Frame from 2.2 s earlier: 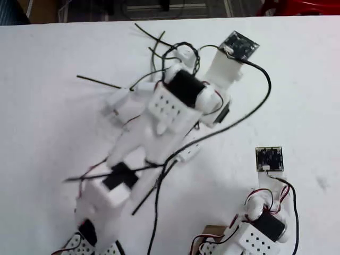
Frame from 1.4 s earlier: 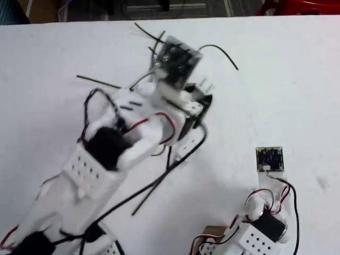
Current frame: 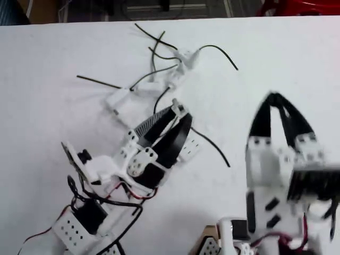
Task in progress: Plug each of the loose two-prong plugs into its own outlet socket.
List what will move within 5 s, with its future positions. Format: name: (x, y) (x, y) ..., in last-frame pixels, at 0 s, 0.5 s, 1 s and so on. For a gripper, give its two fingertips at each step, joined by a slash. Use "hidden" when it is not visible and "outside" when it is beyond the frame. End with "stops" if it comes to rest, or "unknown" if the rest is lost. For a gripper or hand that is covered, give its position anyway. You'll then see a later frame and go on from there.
white two-prong plug with black cord: (179, 110) (176, 112) (176, 113) (178, 113) (177, 113) (180, 112) (184, 112) (188, 113) (206, 105) hidden hidden
left gripper: (173, 106)/(190, 113) (171, 108)/(186, 115) (170, 109)/(184, 116) (171, 108)/(185, 116) (172, 109)/(184, 116) (173, 109)/(185, 117) (175, 110)/(188, 117) (178, 111)/(191, 117) (199, 103)/(211, 105) (199, 118)/(210, 123) (191, 126)/(203, 132)
right gripper: (271, 93)/(277, 93) (200, 96)/(206, 94) (180, 89)/(186, 87) (200, 68)/(206, 66) (174, 65)/(181, 62) (192, 82)/(198, 80) (232, 83)/(238, 81) (273, 73)/(279, 72) (325, 118)/(331, 118) (324, 149)/(329, 151) (310, 167)/(315, 169)

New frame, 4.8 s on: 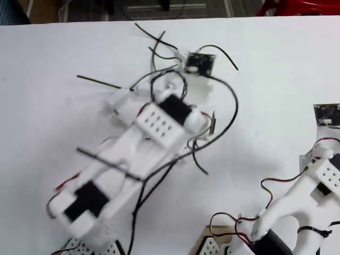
left gripper: (194, 124)/(206, 130) (186, 129)/(198, 136) (188, 132)/(199, 139) (188, 133)/(200, 140) (189, 134)/(201, 141) (189, 135)/(201, 142) (188, 138)/(200, 145) (185, 142)/(197, 149) (186, 144)/(198, 151) (186, 144)/(208, 160) (182, 146)/(203, 164)
right gripper: (313, 164)/(319, 166) (304, 172)/(310, 174) (302, 175)/(307, 177) (301, 175)/(306, 177) (300, 176)/(305, 178) (299, 176)/(305, 178) (298, 177)/(304, 179) (298, 177)/(303, 179) stops

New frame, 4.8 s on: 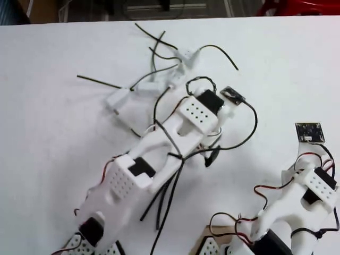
white two-prong plug with black cord: hidden hidden hidden hidden hidden hidden hidden hidden (217, 115) (182, 99) (201, 144)
left gripper: (184, 146)/(207, 166) (180, 147)/(197, 161) (179, 149)/(191, 158) (179, 149)/(191, 158) (180, 149)/(192, 158) (182, 148)/(194, 157) (194, 145)/(206, 151) (205, 129)/(217, 135) (208, 117)/(222, 125) (177, 101)/(195, 103) (194, 137)/(216, 148)
right gripper: (296, 178)/(301, 181) (296, 178)/(301, 181) (296, 178)/(301, 181) (296, 178)/(301, 181) (296, 179)/(302, 181) (298, 180)/(303, 182) (299, 180)/(304, 182) (298, 181)/(303, 183) (297, 181)/(303, 183) (297, 181)/(303, 183) (316, 137)/(322, 137)

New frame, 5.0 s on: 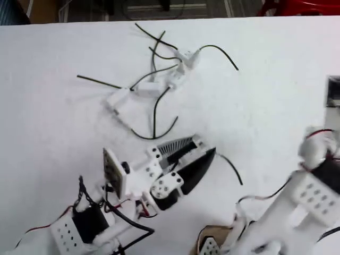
white two-prong plug with black cord: (201, 144) (202, 145) (191, 133) (198, 129) (204, 125) (210, 126) (188, 144) (138, 158) (129, 160) stops
left gripper: (194, 137)/(216, 148) (195, 140)/(217, 151) (184, 130)/(201, 140) (187, 130)/(200, 138) (190, 131)/(199, 136) (193, 135)/(197, 138) (174, 150)/(178, 153) (133, 158)/(149, 162) (124, 156)/(145, 162) (124, 154)/(145, 158) (124, 156)/(143, 157)
right gripper: (316, 137)/(322, 137) (236, 102)/(242, 100) (183, 140)/(189, 135) (198, 124)/(204, 120) (212, 107)/(219, 105) (228, 96)/(235, 94) (252, 114)/(258, 111) (258, 137)/(264, 135) (257, 144)/(263, 142) stops

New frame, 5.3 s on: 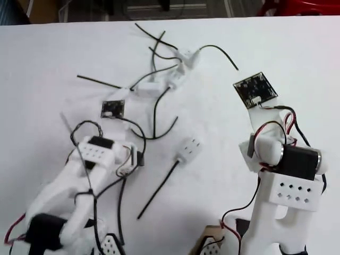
white two-prong plug with black cord: (129, 161) hidden hidden (161, 122) (184, 107) (185, 110) (187, 109) (184, 111) (178, 115) hidden hidden
left gripper: (123, 158)/(142, 160) (125, 157)/(137, 160) (137, 144)/(150, 147) (156, 118)/(171, 121) (178, 104)/(194, 107) (177, 108)/(194, 112) (179, 108)/(195, 112) (179, 108)/(193, 111) (173, 113)/(187, 116) (177, 122)/(190, 126) (189, 133)/(201, 138)
right gripper: (256, 146)/(261, 143) (255, 147)/(260, 145) (258, 148)/(264, 146) (258, 138)/(264, 137) (240, 116)/(247, 113) (190, 112)/(196, 109) (203, 108)/(209, 105) (226, 98)/(232, 96) (251, 120)/(257, 118) (273, 149)/(279, 148) (284, 168)/(290, 168)

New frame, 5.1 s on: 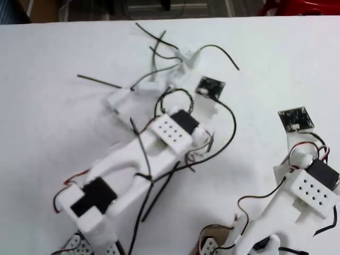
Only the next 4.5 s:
white two-prong plug with black cord: hidden hidden (189, 152) (187, 154) hidden hidden hidden (198, 94) stops
white outlet socket with black cord: (190, 150) (188, 152) (187, 155) (186, 156) (191, 146) (191, 118) (193, 103) stops
left gripper: (191, 135)/(203, 141) (187, 144)/(199, 150) (184, 150)/(197, 157) (177, 156)/(189, 166) (183, 147)/(197, 156) (183, 116)/(198, 122) (182, 100)/(207, 109) (176, 73)/(207, 80) (123, 88)/(157, 99) (79, 131)/(114, 140)
right gripper: (286, 172)/(292, 172) (285, 173)/(291, 173) (288, 174)/(294, 174) (291, 176)/(297, 176) (297, 180)/(303, 180) (295, 184)/(301, 184) (293, 186)/(299, 186) (290, 184)/(296, 185) (272, 175)/(278, 175) (229, 166)/(235, 165)

